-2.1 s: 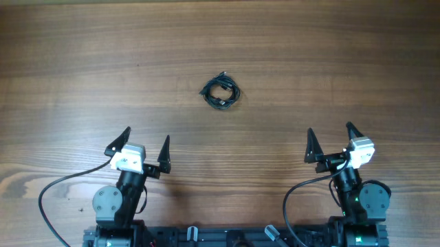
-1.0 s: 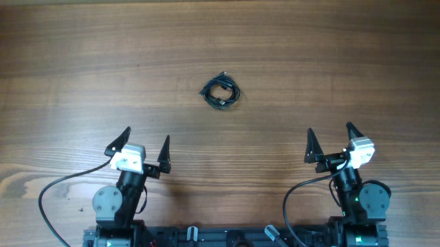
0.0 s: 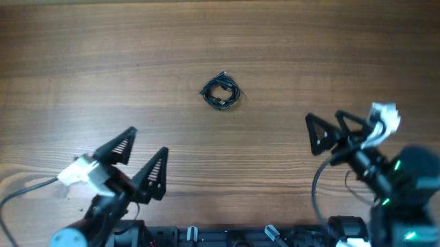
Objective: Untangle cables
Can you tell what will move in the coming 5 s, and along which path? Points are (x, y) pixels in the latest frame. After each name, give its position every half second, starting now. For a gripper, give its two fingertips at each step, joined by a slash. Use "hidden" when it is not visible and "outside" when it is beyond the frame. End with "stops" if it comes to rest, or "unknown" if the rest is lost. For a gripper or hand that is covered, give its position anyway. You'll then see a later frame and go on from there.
thick black cable: (221, 91) (221, 91) (221, 91) (221, 91) (221, 91) (221, 91) (222, 92) (224, 82) (222, 68) (212, 70) (210, 69)
thin black cable: (221, 91) (221, 91) (221, 91) (221, 91) (221, 91) (221, 91) (222, 92) (224, 82) (222, 68) (212, 69) (209, 65)
black USB cable: (221, 93) (221, 93) (221, 93) (221, 93) (221, 93) (221, 93) (222, 93) (224, 83) (222, 68) (212, 70) (210, 67)
robot's left gripper: (135, 127)/(165, 146) (155, 111)/(181, 129) (166, 90)/(200, 88) (182, 92)/(213, 91) (201, 74)/(225, 79) (212, 79)/(224, 86) (212, 82)/(223, 89) (216, 84)/(217, 85) (206, 57)/(207, 58) (195, 55)/(196, 55) (187, 64)/(188, 65)
robot's right gripper: (308, 114)/(335, 112) (286, 109)/(316, 111) (254, 116)/(284, 92) (252, 111)/(282, 87) (239, 123)/(266, 99) (230, 132)/(255, 104) (233, 129)/(259, 102) (237, 123)/(266, 98) (232, 108)/(263, 82) (220, 86)/(245, 66) (210, 70)/(235, 53)

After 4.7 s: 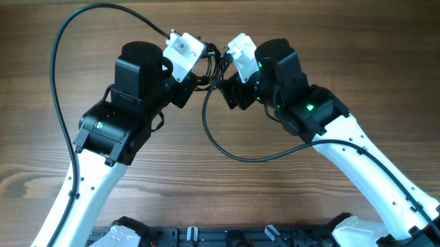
thick black cable: (208, 69) (211, 70) (216, 79) (224, 94) (227, 101) (229, 106) (232, 110) (232, 110) (232, 111) (235, 110) (237, 109)
thin black cable: (208, 67) (210, 64) (208, 70) (203, 83) (208, 83) (208, 87) (204, 92) stops
black USB cable: (208, 69) (211, 67) (215, 75) (221, 89) (226, 98) (226, 103) (225, 108) (225, 108) (225, 108) (257, 103) (282, 97)
robot's left gripper: (189, 61)/(190, 61) (189, 63)/(191, 64) (181, 67)/(181, 67) (119, 66)/(148, 75) (136, 75)/(160, 85) (141, 76)/(168, 88) (162, 89)/(184, 102) (163, 91)/(184, 102) (163, 92)/(184, 104) (166, 94)/(181, 102) (195, 107)/(213, 118)
robot's right gripper: (215, 82)/(239, 62) (212, 59)/(229, 49) (251, 68)/(252, 67) (252, 57)/(253, 57) (208, 67)/(209, 67) (226, 99)/(257, 78) (228, 119)/(255, 102) (215, 110)/(237, 96) (223, 109)/(224, 108) (244, 71)/(244, 70) (305, 64)/(305, 63)

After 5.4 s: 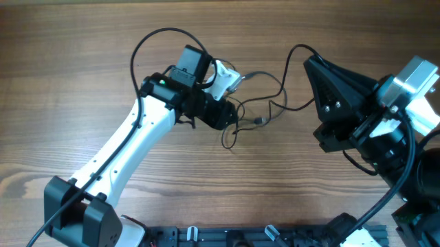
black USB cable: (282, 95) (284, 98) hidden hidden (423, 118) (433, 134) (434, 140) stops
robot's left gripper: (225, 111)/(237, 119) (233, 110)/(242, 115) (231, 117)/(241, 121) (248, 139)/(258, 146) (258, 152)/(267, 160) (259, 151)/(268, 160) (261, 152)/(268, 158) (202, 100)/(210, 100) (125, 113)/(141, 108) (135, 105)/(150, 101) (147, 127)/(160, 123)
robot's right gripper: (308, 60)/(309, 59) (305, 62)/(306, 62) (419, 25)/(420, 25) outside outside outside (431, 110)/(427, 145) (326, 74)/(349, 92) (239, 108)/(264, 96) (222, 122)/(243, 103) (224, 113)/(232, 108)

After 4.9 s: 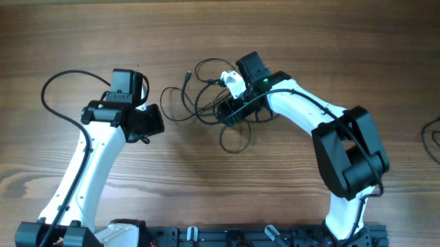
thick black cable: (239, 113) (238, 96) (242, 99) (248, 118) (244, 114) (236, 114) (236, 126) (236, 126) stops
thin black cable: (202, 91) (223, 73) (237, 67) (240, 66) (247, 58) (265, 71) (283, 63) (267, 57) (261, 66) (261, 68) (276, 66)
robot's left gripper: (147, 128)/(160, 124) (148, 126)/(161, 122) (157, 127)/(169, 123) (231, 141)/(239, 151) (244, 124)/(252, 133) (204, 124)/(210, 126) (178, 127)/(188, 128) (226, 129)/(237, 136) (232, 121)/(241, 123) (233, 120)/(237, 118) (232, 114)/(232, 114)
robot's right gripper: (219, 118)/(238, 105) (229, 109)/(229, 108) (240, 15)/(240, 14) (239, 10)/(239, 10) (254, 38)/(254, 37) (282, 40)/(283, 39) outside outside (279, 12)/(279, 11) (276, 15)/(277, 14) (288, 14)/(288, 13)

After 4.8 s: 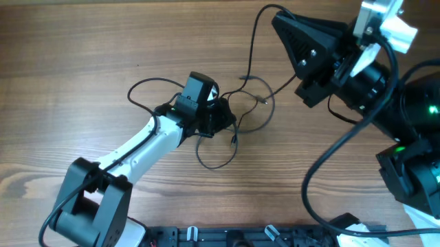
thick black cable: (236, 123) (230, 124) (223, 124) stops
thin black cable: (261, 69) (298, 62) (335, 55) (371, 78) (406, 101) (419, 117) (415, 128) stops
robot's left gripper: (235, 119)/(235, 119) (210, 118)/(210, 118) (195, 128)/(195, 128) (192, 132)/(192, 131) (191, 135)/(191, 135) stops
robot's right gripper: (276, 18)/(276, 18) outside outside outside outside outside outside/(438, 139) outside (372, 166)/(372, 167) (377, 178)/(377, 178) (387, 171)/(387, 171)

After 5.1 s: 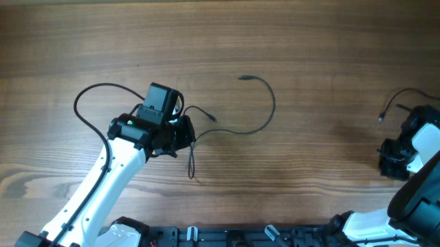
thin black cable: (415, 132) (414, 130) (416, 128) (419, 125) (428, 118) (428, 116) (423, 107) (416, 96) (414, 92) (407, 87) (403, 87)
robot's right gripper: (385, 172)/(385, 173) (389, 164)/(389, 164) (406, 152)/(406, 153) (425, 147)/(425, 148) outside outside/(435, 165) (353, 81)/(371, 99) (368, 92)/(368, 92) (417, 81)/(418, 110) (408, 46)/(400, 76) (402, 60)/(393, 89)

